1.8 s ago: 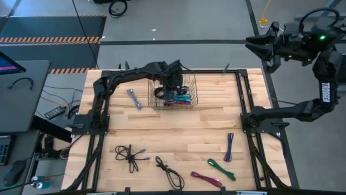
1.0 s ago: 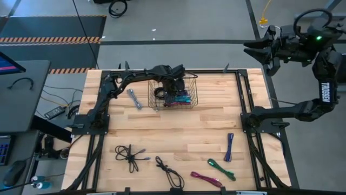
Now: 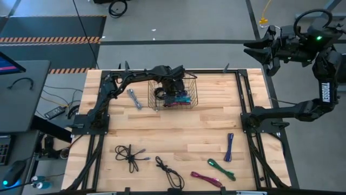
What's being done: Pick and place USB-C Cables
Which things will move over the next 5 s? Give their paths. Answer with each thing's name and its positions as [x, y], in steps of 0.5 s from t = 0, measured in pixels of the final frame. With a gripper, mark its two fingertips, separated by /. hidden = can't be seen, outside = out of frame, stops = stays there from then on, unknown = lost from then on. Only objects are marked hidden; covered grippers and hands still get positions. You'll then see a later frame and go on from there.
robot's left gripper: [174, 95]/[174, 96] [176, 95]/[176, 98] [180, 76]/[181, 80] [156, 74]/[159, 78] [157, 78]/[161, 81] [156, 85]/[160, 87] [138, 88]/[140, 90] [116, 100]/[120, 100] [128, 106]/[131, 105] [130, 99]/[136, 97] [129, 102]/[137, 99]
robot's right gripper: [244, 50]/[244, 45] [244, 51]/[244, 46] [243, 54]/[243, 48] [243, 55]/[243, 49] [243, 55]/[243, 49] [243, 55]/[243, 49] [243, 55]/[243, 49] [240, 54]/[240, 48] [233, 52]/[233, 46] [239, 55]/[238, 49] [249, 53]/[248, 46]

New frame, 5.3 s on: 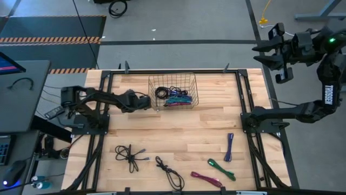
grey bundled cable: [135, 99] [135, 99] [136, 99] [135, 91] [132, 63] [153, 58] [172, 80] [177, 95] [179, 100] stops
robot's left gripper: [134, 103]/[142, 100] [133, 104]/[140, 102] [134, 105]/[136, 104] [132, 100]/[133, 100] [132, 71]/[133, 71] [147, 50]/[147, 51] [167, 84]/[167, 85] [170, 95]/[170, 95] [170, 99]/[170, 99] [169, 99]/[169, 99] [173, 100]/[173, 100]
robot's right gripper: [253, 57]/[252, 49] [257, 58]/[256, 50] [263, 59]/[261, 51] [263, 59]/[261, 51] [263, 59]/[261, 51] [263, 59]/[261, 51] [263, 59]/[261, 52] [263, 60]/[261, 53] stops

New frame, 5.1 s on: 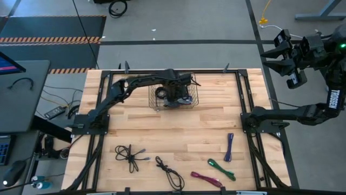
robot's left gripper: [172, 101]/[172, 102] [172, 101]/[172, 104] [169, 92]/[172, 98] [170, 87]/[174, 92] [179, 88]/[179, 98] [171, 101]/[170, 111] [167, 101]/[167, 111] [167, 101]/[166, 111] [165, 102]/[164, 112] stops
robot's right gripper: [262, 62]/[260, 55] [262, 63]/[259, 55] [260, 64]/[258, 57] [251, 70]/[250, 64] [246, 81]/[246, 77] [232, 106]/[234, 104] [228, 141]/[230, 140] [229, 145]/[233, 143] [230, 149]/[239, 148] [224, 152]/[234, 152] [227, 152]/[228, 152]

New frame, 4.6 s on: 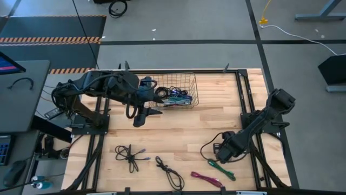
dark blue bundled cable: hidden hidden [225, 93] [211, 60] [190, 70] [176, 88] [177, 97] [178, 103] stops
robot's left gripper: [163, 103]/[162, 113] [163, 103]/[162, 113] [162, 103]/[162, 113] [162, 101]/[163, 110] [162, 100]/[163, 109] [162, 100]/[163, 109] [162, 100]/[163, 109] [162, 100]/[163, 109] [160, 101]/[161, 110] [152, 109]/[154, 117] [152, 105]/[155, 114]
robot's right gripper: [225, 152]/[234, 153] [226, 152]/[227, 152] [228, 114]/[229, 114] [218, 58]/[218, 58] [182, 73]/[182, 72] [181, 96]/[181, 95] [184, 101]/[184, 100] [181, 104]/[181, 103] [179, 98]/[178, 92] [182, 58]/[183, 52] [177, 67]/[178, 61]

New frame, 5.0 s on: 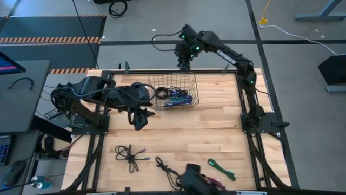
wire basket: [174, 92] [174, 92] [173, 92] [173, 93] [172, 94] [168, 106] [166, 112] [173, 116] [178, 119] [175, 118] [175, 116]
grey bundled cable: [178, 102] [178, 102] [178, 103] [178, 104] [178, 106] [174, 117] [173, 124] [179, 128] [183, 131] [181, 129] [180, 128]
dark blue bundled cable: [178, 103] [178, 103] [178, 105] [178, 106] [177, 108] [174, 120] [173, 127] [179, 130] [183, 133] [181, 132] [180, 131]
teal bundled cable: [178, 100] [178, 100] [178, 101] [178, 101] [178, 102] [175, 113] [175, 120] [180, 124] [184, 126] [182, 125] [182, 124]
black coiled cable: [162, 93] [162, 93] [162, 93] [162, 94] [162, 95] [157, 107] [157, 112] [162, 116] [165, 119] [163, 117] [163, 116]
robot's right gripper: [177, 67]/[178, 61] [173, 76]/[173, 71] [174, 78]/[174, 73] [176, 80]/[176, 79] [175, 82]/[175, 82] [169, 93]/[169, 93] [171, 101]/[171, 101] [180, 98]/[180, 98] [181, 106]/[181, 106] [179, 104]/[179, 104] [179, 104]/[179, 102]

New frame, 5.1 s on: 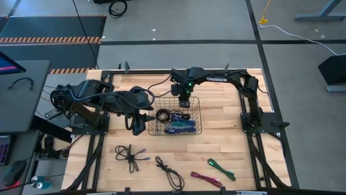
black long-looped cable: [171, 174] [171, 174] [171, 174] [171, 174] [171, 174] [171, 174] [171, 174] [171, 174] [171, 174] [174, 168] [176, 143]
robot's left gripper: [153, 109]/[155, 118] [153, 110]/[155, 120] [149, 126]/[150, 135] [163, 144]/[161, 153] [169, 150]/[167, 159] [172, 165]/[169, 173] [171, 166]/[168, 173] [170, 168]/[168, 176] [170, 171]/[169, 173] [175, 171]/[175, 172] [180, 135]/[180, 136]
robot's right gripper: [179, 104]/[179, 101] [173, 92]/[173, 88] [184, 60]/[185, 56] [201, 54]/[202, 49] [202, 65]/[201, 61] [204, 69]/[202, 65] [204, 69]/[202, 65] [204, 69]/[202, 65] [204, 70]/[202, 66] [204, 69]/[202, 65] [204, 66]/[203, 63]

